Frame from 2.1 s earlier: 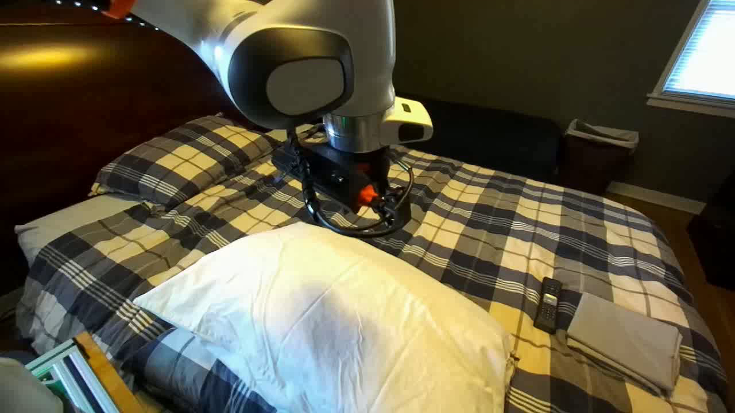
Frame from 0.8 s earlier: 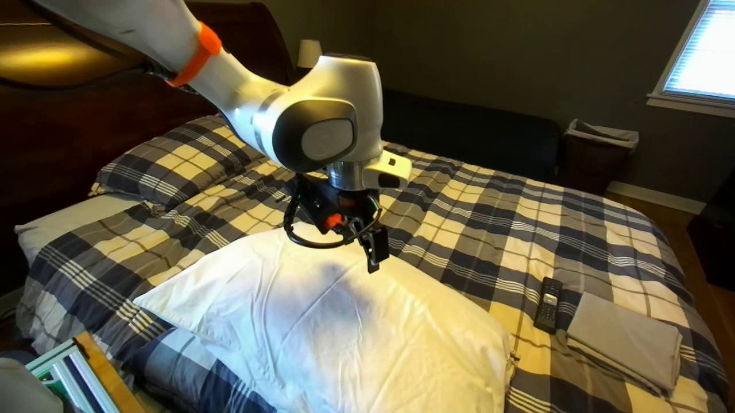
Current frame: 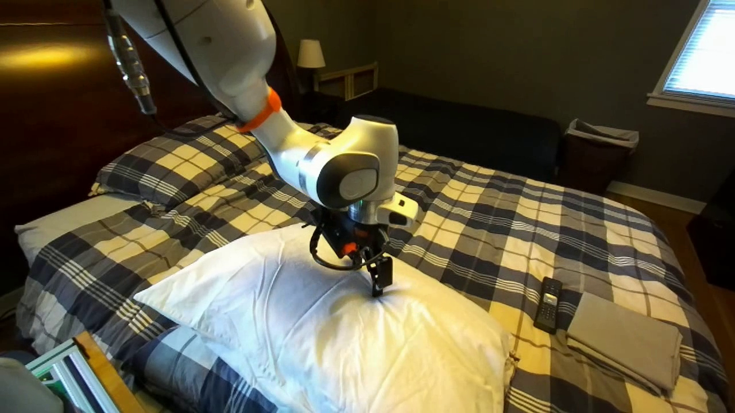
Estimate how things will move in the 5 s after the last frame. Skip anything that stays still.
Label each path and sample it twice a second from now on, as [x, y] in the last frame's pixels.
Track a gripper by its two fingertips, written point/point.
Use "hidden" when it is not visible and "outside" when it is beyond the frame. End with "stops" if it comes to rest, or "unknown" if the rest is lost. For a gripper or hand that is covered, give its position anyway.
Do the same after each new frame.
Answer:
white pillow: [345, 333] [345, 331] [345, 329] [347, 329] [357, 327] [390, 329] [420, 319] [420, 319] [432, 314] [445, 310] [459, 289]
gripper: [377, 294]/[358, 270] [379, 302]/[367, 286] [377, 297]/[375, 294] [383, 287]/[381, 285] [388, 267]/[386, 264] [403, 243]/[401, 240] [418, 223]/[416, 220] [418, 223]/[416, 220] [418, 232]/[416, 229] [421, 214]/[420, 210] [425, 186]/[424, 183]

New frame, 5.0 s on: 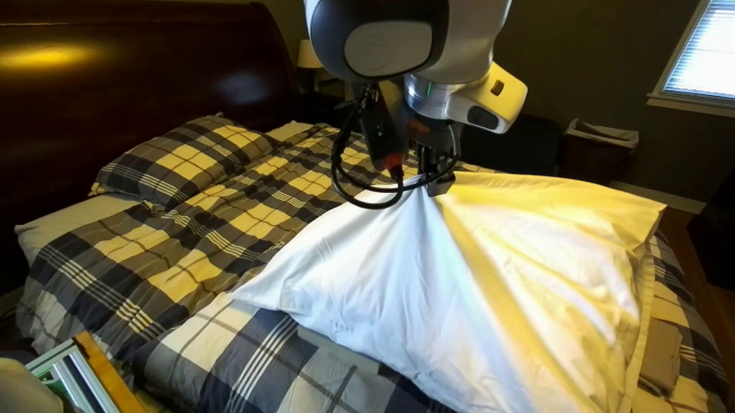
white pillow: [459, 289] [459, 245] [459, 224] [452, 221] [444, 217] [436, 215] [438, 228] [431, 259] [427, 271] stops
gripper: [425, 186]/[424, 183] [424, 148]/[422, 145] [424, 140]/[423, 137] [421, 137]/[420, 134] [419, 142]/[418, 140] [420, 158]/[419, 155] [423, 172]/[422, 170] [429, 179]/[425, 173] [439, 182]/[424, 164] [449, 216]/[425, 199] [417, 252]/[398, 235]

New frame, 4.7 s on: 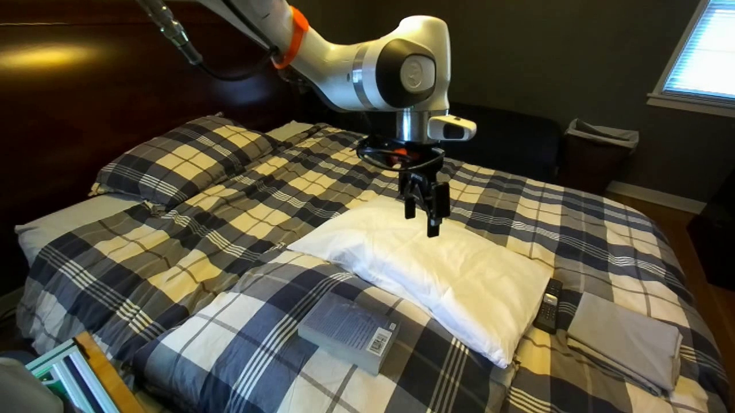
gray book: [348, 333] [348, 333] [348, 333] [348, 333] [348, 333] [348, 333] [348, 335] [347, 341] [356, 346] [380, 342] [400, 336]
gripper: [434, 236]/[412, 220] [419, 249]/[400, 232] [411, 263]/[392, 244] [382, 289]/[368, 268] [372, 302]/[361, 281] [363, 316]/[350, 297] [362, 328]/[348, 309] [359, 331]/[349, 320] [356, 332]/[351, 326] [375, 325]/[369, 320] [409, 308]/[403, 303]

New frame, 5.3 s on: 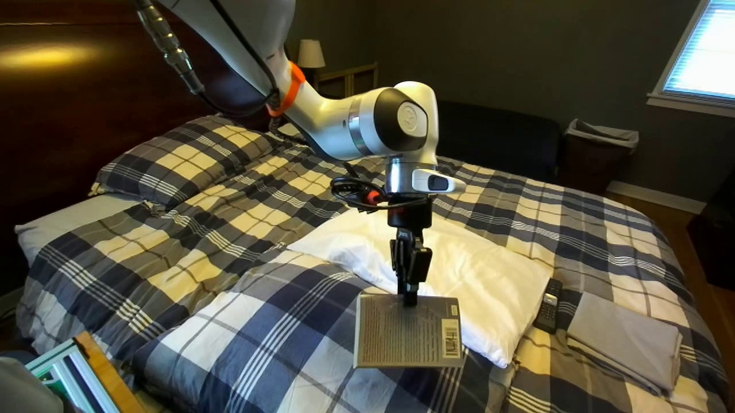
gray book: [409, 332] [399, 358] [398, 338] [397, 332] [397, 332] [397, 332] [397, 332] [397, 332] [401, 337] [419, 350] [463, 373]
gripper: [412, 305]/[406, 300] [413, 306]/[407, 301] [457, 322]/[452, 316] [441, 310]/[427, 295] [411, 303]/[393, 289] [414, 304]/[397, 289] [397, 303]/[380, 289] [385, 314]/[368, 304] [392, 328]/[374, 323] [407, 341]/[399, 339] [450, 362]/[444, 360]

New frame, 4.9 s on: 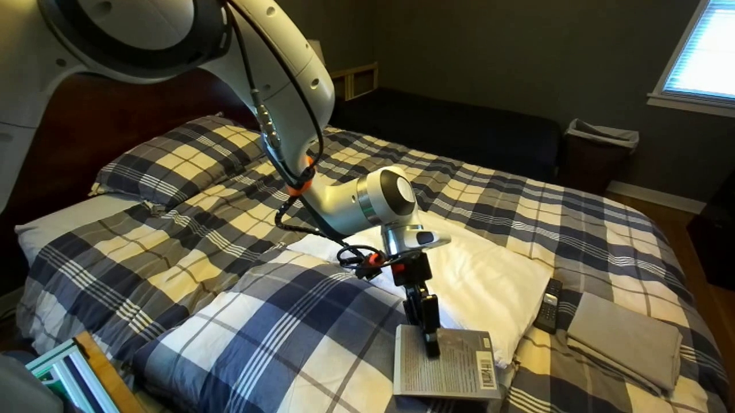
gray book: [446, 364] [506, 396] [514, 411] [521, 411] [549, 412] hidden hidden hidden hidden hidden hidden
gripper: [434, 353]/[429, 352] [497, 392]/[491, 387] outside/[505, 411] outside/[510, 412] outside outside outside outside outside outside/[578, 407] [538, 361]/[516, 326]

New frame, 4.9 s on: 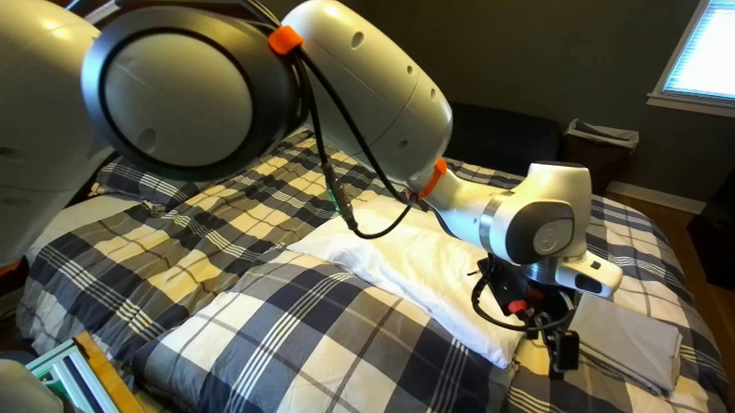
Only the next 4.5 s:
gripper: [560, 381]/[535, 344] [488, 320]/[467, 289] [451, 284]/[432, 259] [453, 283]/[436, 257] [439, 252]/[430, 226] [430, 244]/[419, 222] [435, 244]/[422, 225] [435, 244]/[422, 226] [434, 245]/[428, 236] [433, 241]/[433, 241]

